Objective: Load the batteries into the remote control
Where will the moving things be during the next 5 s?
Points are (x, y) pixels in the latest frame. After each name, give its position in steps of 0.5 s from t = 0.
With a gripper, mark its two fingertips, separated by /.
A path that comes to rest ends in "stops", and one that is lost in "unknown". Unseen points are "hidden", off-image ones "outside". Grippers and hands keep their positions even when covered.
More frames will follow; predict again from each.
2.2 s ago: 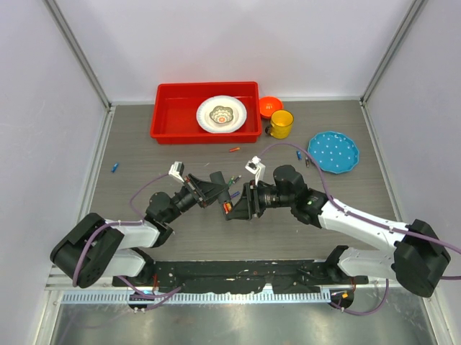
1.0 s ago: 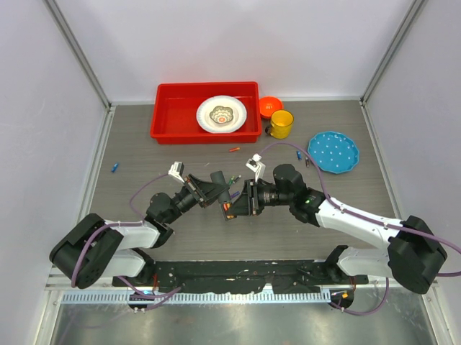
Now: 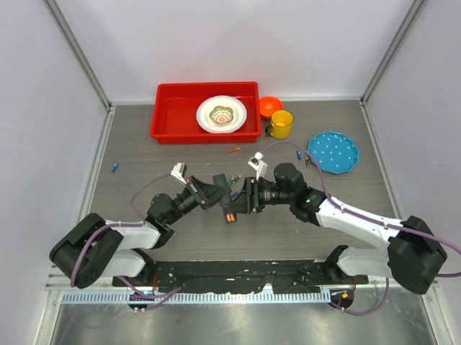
black remote control: (225, 198) (225, 199) (225, 199) (225, 199) (225, 200) (225, 201) (224, 200) (223, 199) (215, 198) (212, 202) (213, 202)
robot's left gripper: (230, 189)/(230, 188) (230, 189)/(230, 188) (230, 190)/(230, 189) (230, 190)/(230, 189) (230, 190)/(230, 189) (230, 190)/(230, 189) (230, 190)/(230, 190) (229, 189)/(229, 188) (220, 186)/(220, 186) (217, 191)/(217, 190) (218, 191)/(218, 191)
robot's right gripper: (226, 209)/(231, 208) (229, 210)/(233, 209) (230, 213)/(233, 212) (229, 214)/(231, 213) (226, 212)/(231, 211) (225, 214)/(228, 213) (223, 214)/(230, 213) (236, 189)/(249, 185) (266, 199)/(285, 197) (263, 197)/(280, 194) (262, 196)/(277, 194)

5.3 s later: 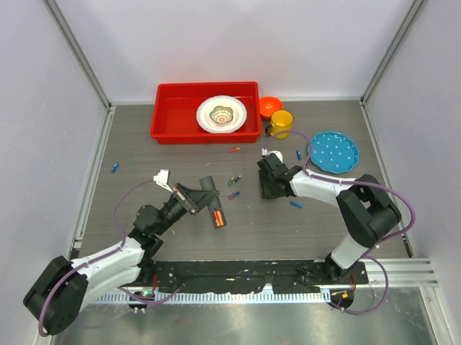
black remote control: (213, 202) (221, 196) (227, 192) stops
robot's left gripper: (218, 191)/(218, 191) (222, 189)/(222, 188) (232, 185)/(233, 184) (233, 181)/(233, 180) stops
robot's right gripper: (265, 195)/(275, 194) (267, 192)/(278, 191) (250, 200)/(260, 195) (240, 212)/(250, 208) (235, 209)/(245, 204) (233, 207)/(243, 202) stops

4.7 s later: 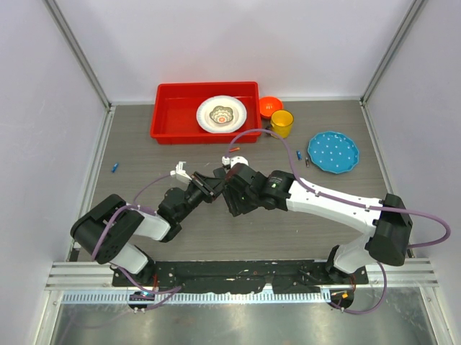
robot's right gripper: (232, 210)/(242, 206) (231, 209)/(241, 205) (231, 209)/(241, 204) (230, 209)/(241, 204) (230, 209)/(240, 205) (231, 209)/(241, 205) (231, 208)/(242, 204) (232, 208)/(242, 204) (233, 207)/(243, 202) (232, 206)/(243, 202) (231, 195)/(247, 189)

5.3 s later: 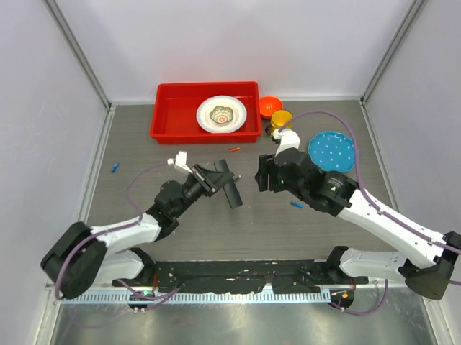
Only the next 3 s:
black remote control: (228, 184) (197, 187) (184, 188) stops
black battery cover: (233, 198) hidden hidden hidden (187, 199) stops
robot's left gripper: (231, 174)/(232, 173) (192, 174)/(195, 173) (178, 175)/(180, 176) (178, 178)/(181, 178) (178, 180)/(187, 182) (180, 168)/(203, 170) (165, 186)/(190, 179)
robot's right gripper: (256, 177)/(274, 174) (271, 191)/(288, 189) (273, 195)/(289, 193) stops

